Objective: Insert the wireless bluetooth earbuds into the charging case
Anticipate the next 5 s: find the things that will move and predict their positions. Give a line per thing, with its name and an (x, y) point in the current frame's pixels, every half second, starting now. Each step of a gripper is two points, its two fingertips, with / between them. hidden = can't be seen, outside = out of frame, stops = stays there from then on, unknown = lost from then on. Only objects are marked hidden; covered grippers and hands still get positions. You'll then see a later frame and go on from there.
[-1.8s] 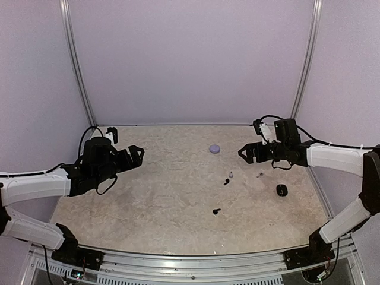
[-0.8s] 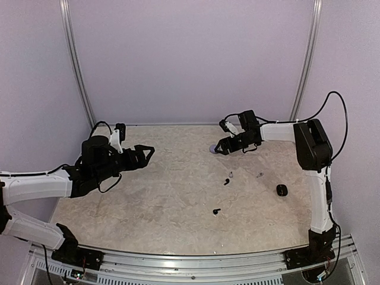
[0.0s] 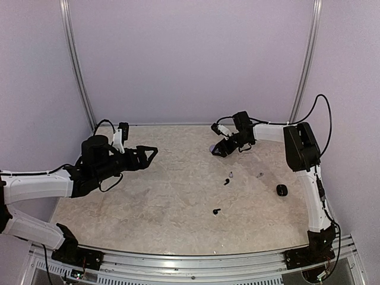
purple charging case: (214, 149) (214, 149) (213, 159) (208, 176) hidden hidden hidden (201, 195) (190, 178) (190, 174) (189, 173)
robot's left gripper: (140, 152)/(156, 150) (141, 155)/(158, 153) (141, 156)/(160, 160) (163, 172)/(177, 194) (190, 187)/(193, 206) (198, 198)/(198, 212) (199, 202)/(199, 208) (196, 196)/(197, 202) (187, 177)/(189, 184) (188, 174)/(190, 181) (189, 173)/(190, 181)
robot's right gripper: (213, 153)/(220, 147) (212, 154)/(217, 148) (211, 162)/(215, 158) (210, 172)/(214, 169) (204, 200)/(208, 198) (203, 204)/(207, 203) (201, 207)/(205, 206) (203, 188)/(206, 179) (213, 173)/(211, 154) (200, 178)/(197, 162) (195, 178)/(193, 167)

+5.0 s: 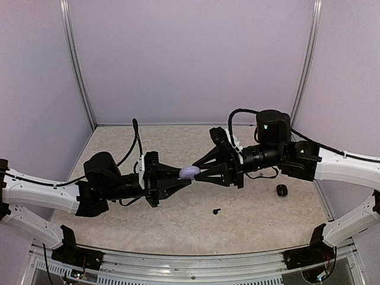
purple charging case: (189, 173) (190, 172) (190, 174) (189, 178) (188, 180) (188, 180) (188, 180) (188, 180) (187, 183) (185, 183) (180, 179)
robot's left gripper: (189, 173)/(190, 181) (186, 166)/(191, 187) (178, 171)/(184, 195) (185, 178)/(189, 192) (188, 178)/(191, 188) (190, 179)/(193, 188) (190, 179)/(193, 188) (191, 180)/(192, 187) (189, 184)/(190, 190) (188, 187)/(189, 194) (182, 181)/(183, 187)
robot's right gripper: (195, 178)/(194, 168) (194, 174)/(194, 168) (195, 174)/(195, 169) (193, 180)/(193, 175) (193, 182)/(192, 176) (193, 182)/(192, 177) (193, 182)/(192, 177) (192, 184)/(190, 172) (190, 181)/(191, 168) (189, 175)/(190, 161) (194, 162)/(198, 144)

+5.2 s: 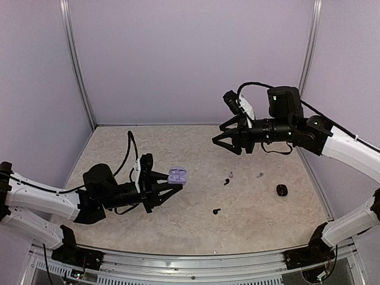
purple charging case: (178, 176) (174, 175) (173, 175) (172, 176) (172, 176) (171, 176) (171, 176) (169, 175) stops
purple earbud: (260, 175) (260, 175) (260, 175) hidden (255, 178) (247, 190) (231, 215) (232, 223) (232, 227) stops
robot's left gripper: (179, 179)/(181, 185) (175, 179)/(177, 184) (174, 179)/(176, 184) (174, 179)/(176, 185) (173, 180)/(175, 185) (173, 179)/(175, 185) (173, 179)/(175, 184) (171, 178)/(173, 184) stops
robot's right gripper: (214, 140)/(221, 128) (250, 158)/(261, 157) (256, 172)/(266, 171) (256, 175)/(266, 175) (253, 174)/(257, 174) (244, 180)/(246, 180) (225, 212)/(227, 210) (226, 224)/(229, 220) (228, 221)/(233, 215) (231, 229)/(236, 225) (230, 229)/(234, 225)

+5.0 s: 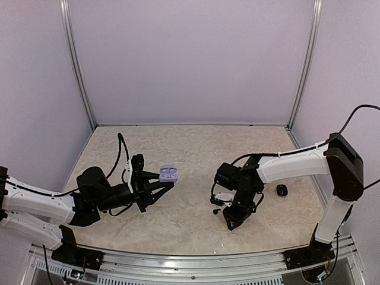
purple earbud: (233, 230) (234, 230) (235, 229) (231, 229) (230, 227) hidden (191, 161) (176, 164) (168, 168) (165, 171) (163, 172)
robot's right gripper: (230, 229)/(234, 225) (232, 233)/(237, 227) (234, 231)/(238, 226) (230, 232)/(234, 227) (231, 230)/(233, 227) (209, 192)/(211, 189) (192, 162)/(193, 158) (173, 171)/(173, 166) (166, 171)/(167, 167) (163, 176)/(164, 172) (162, 176)/(163, 172)

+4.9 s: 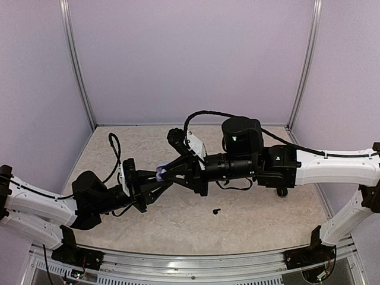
purple charging case: (166, 173) (164, 171) (161, 169) (157, 166) (157, 165) (156, 164) (154, 164) (155, 164) (157, 166) (162, 173) (169, 188)
purple earbud: (163, 172) (161, 172) (157, 171) (153, 168) (153, 166) (151, 165) (150, 165) (150, 166) (152, 168) (158, 175) (165, 189)
purple earbud: hidden hidden hidden (231, 175) (231, 175) hidden hidden hidden hidden (223, 176) (207, 182)
robot's left gripper: (169, 174)/(171, 181) (167, 173)/(170, 179) (164, 172)/(166, 178) (160, 168)/(163, 173) (160, 167)/(163, 173) (159, 167)/(162, 172) (157, 166)/(160, 172) (157, 166)/(160, 172) (160, 169)/(162, 174) (165, 176)/(167, 182) (171, 195)/(171, 201)
robot's right gripper: (162, 176)/(163, 172) (160, 178)/(163, 167) (164, 179)/(169, 165) (202, 145)/(210, 136) (232, 164)/(240, 161) (230, 176)/(237, 174) (229, 176)/(235, 174) (235, 178)/(238, 177) (237, 177)/(239, 176) (223, 180)/(224, 177) (211, 182)/(212, 178)

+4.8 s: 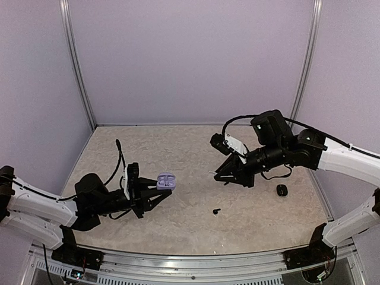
purple charging case: (166, 182) (172, 195) (177, 207) (181, 213) hidden hidden hidden hidden hidden hidden hidden
purple earbud: (162, 183) (167, 196) hidden hidden hidden hidden hidden hidden hidden hidden hidden
purple earbud: (213, 173) (199, 192) hidden hidden hidden hidden hidden hidden hidden hidden hidden
robot's left gripper: (169, 185)/(170, 190) (173, 199)/(172, 206) (180, 210)/(178, 216) (186, 215)/(184, 220) (186, 216)/(184, 221) (186, 218)/(184, 223) (189, 222)/(187, 227) (190, 226)/(187, 231) (192, 228)/(189, 233) (192, 226)/(190, 231) (191, 215)/(189, 220)
robot's right gripper: (216, 178)/(216, 175) (202, 194)/(202, 190) (197, 211)/(197, 207) (197, 211)/(197, 207) (197, 215)/(196, 211) (196, 219)/(195, 215) (198, 223)/(196, 219) (197, 227)/(196, 223) (197, 230)/(195, 224) (198, 230)/(194, 219) (197, 225)/(192, 209)

